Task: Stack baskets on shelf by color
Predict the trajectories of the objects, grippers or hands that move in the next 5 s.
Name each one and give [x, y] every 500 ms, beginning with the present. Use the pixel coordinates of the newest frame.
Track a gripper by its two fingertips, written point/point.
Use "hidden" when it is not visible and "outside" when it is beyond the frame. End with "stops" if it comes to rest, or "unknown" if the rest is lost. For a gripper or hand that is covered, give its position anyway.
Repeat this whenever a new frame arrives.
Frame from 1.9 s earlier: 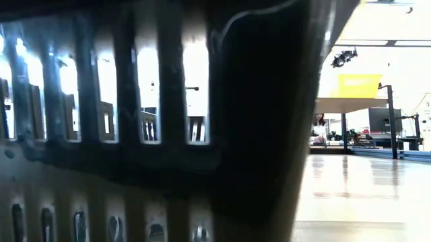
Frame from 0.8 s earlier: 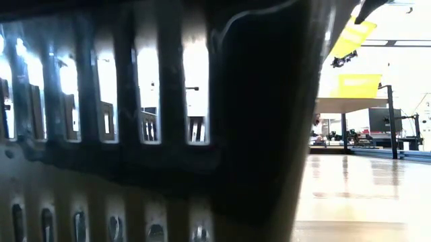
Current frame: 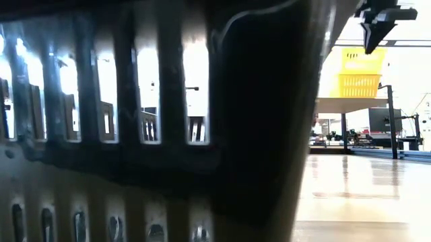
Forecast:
yellow slotted basket: [358, 62] [353, 67] [351, 70] [351, 69] [351, 70] [352, 71] [353, 72] [354, 77] [355, 83] stops
robot's left gripper: [185, 15]/[186, 10] [185, 21]/[186, 16] [185, 21]/[186, 17] [185, 21]/[186, 17] [187, 20]/[188, 17] [186, 24]/[188, 21] [186, 24]/[188, 22] [186, 24]/[188, 22] [186, 24]/[187, 22] [186, 24]/[187, 22] [163, 20]/[163, 13]
robot's right gripper: [368, 54]/[368, 54] [362, 56]/[362, 56] [358, 62]/[358, 62] [358, 61]/[358, 61] [362, 61]/[362, 61] [364, 62]/[363, 62] [365, 62]/[362, 61] [359, 53]/[356, 52] [359, 56]/[357, 55] [356, 53]/[356, 54] [340, 29]/[342, 34]

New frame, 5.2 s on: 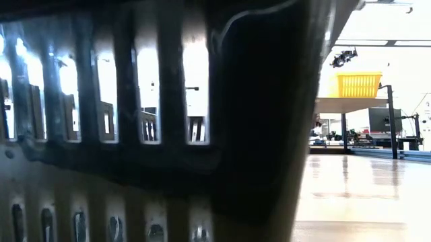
black slotted basket: [155, 120] [155, 120] [155, 120] [155, 120] [155, 120] [155, 120] [155, 120] [157, 120] [199, 121] [169, 86] [163, 57]
robot's left gripper: [148, 18]/[147, 11] outside outside outside outside outside outside outside outside outside outside
robot's right gripper: [324, 10]/[326, 18] outside outside [273, 8]/[284, 24] [299, 14]/[313, 34] outside/[312, 8] [279, 47]/[309, 63] [267, 110]/[296, 124] [282, 141]/[283, 142] [253, 105]/[253, 105] [224, 70]/[224, 70]

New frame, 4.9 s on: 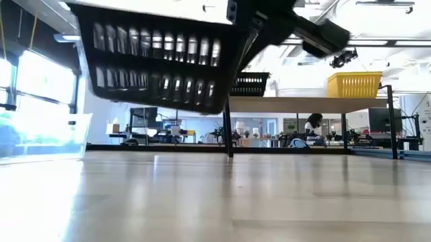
black slotted basket: [160, 58] [172, 53] [165, 50] [158, 48] [156, 40] [155, 31] [168, 34] [190, 38] [229, 33] [236, 38] [240, 52]
robot's left gripper: outside outside [136, 7]/[118, 3] [144, 11]/[126, 9] [147, 17]/[133, 18] [142, 16]/[140, 16] [143, 18]/[143, 18] [186, 21]/[186, 21] [230, 17]/[230, 17] [239, 19]/[239, 19] [242, 40]/[242, 40]
robot's right gripper: [229, 78]/[229, 78] [213, 55]/[213, 55] [209, 58]/[209, 58] [199, 54]/[199, 54] [191, 23]/[191, 23] [195, 26]/[195, 26] [205, 23]/[214, 29] outside/[251, 4] outside outside outside

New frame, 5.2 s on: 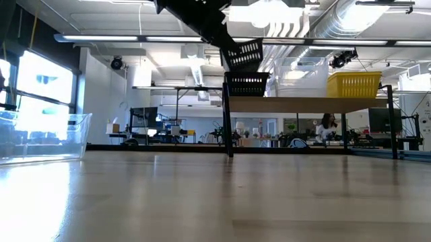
black slotted basket: [242, 56] [242, 63] [243, 65] [246, 74] [247, 83] stops
robot's left gripper: [241, 45]/[241, 45] [241, 51]/[241, 51] [242, 53]/[242, 53] [242, 52]/[243, 52] [238, 44]/[240, 45] [210, 17]/[212, 15] [158, 9]/[160, 2] [110, 35]/[115, 29] [61, 73]/[67, 72] [35, 88]/[43, 89] [28, 89]/[38, 91]

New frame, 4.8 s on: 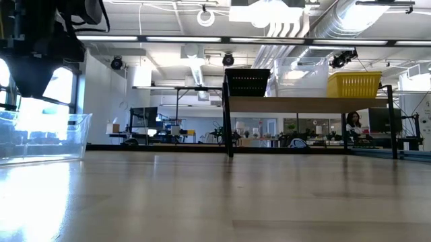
clear plastic bin: [40, 137] [40, 137] [40, 137] [45, 136] [49, 135] [74, 120] [131, 81] [177, 47] [192, 53] [190, 66] [188, 65]
robot's left gripper: [31, 88]/[40, 89] [25, 92]/[37, 96] [15, 97]/[27, 104] [10, 112]/[20, 121] [15, 124]/[20, 128] [59, 106]/[60, 106] [131, 76]/[131, 76] [166, 54]/[166, 54] [173, 58]/[173, 58] [167, 72]/[167, 72] [167, 73]/[167, 73]
robot's right gripper: outside outside outside outside outside outside outside outside outside outside outside/[194, 3]

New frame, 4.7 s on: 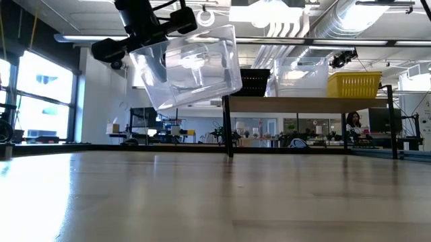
clear plastic bin: [188, 67] [188, 64] [199, 54] [215, 52] [227, 58] [241, 39] [262, 23] [273, 10] [283, 15] [294, 25] [300, 49]
robot's left gripper: [167, 73]/[167, 73] [166, 73]/[166, 73] [177, 68]/[177, 67] [181, 65]/[183, 65] [176, 68]/[188, 61] [180, 58]/[191, 49] [195, 11]/outside [195, 2]/outside [194, 4]/outside [193, 11]/outside [191, 18]/[197, 8]
robot's right gripper: outside [206, 15]/[195, 26] [220, 48]/[209, 54] [238, 62]/[237, 63] [249, 61]/[249, 61] [273, 36]/[273, 36] [282, 21]/[282, 21] [283, 6]/[283, 6] outside [302, 21]/[302, 21] [311, 50]/[311, 50]

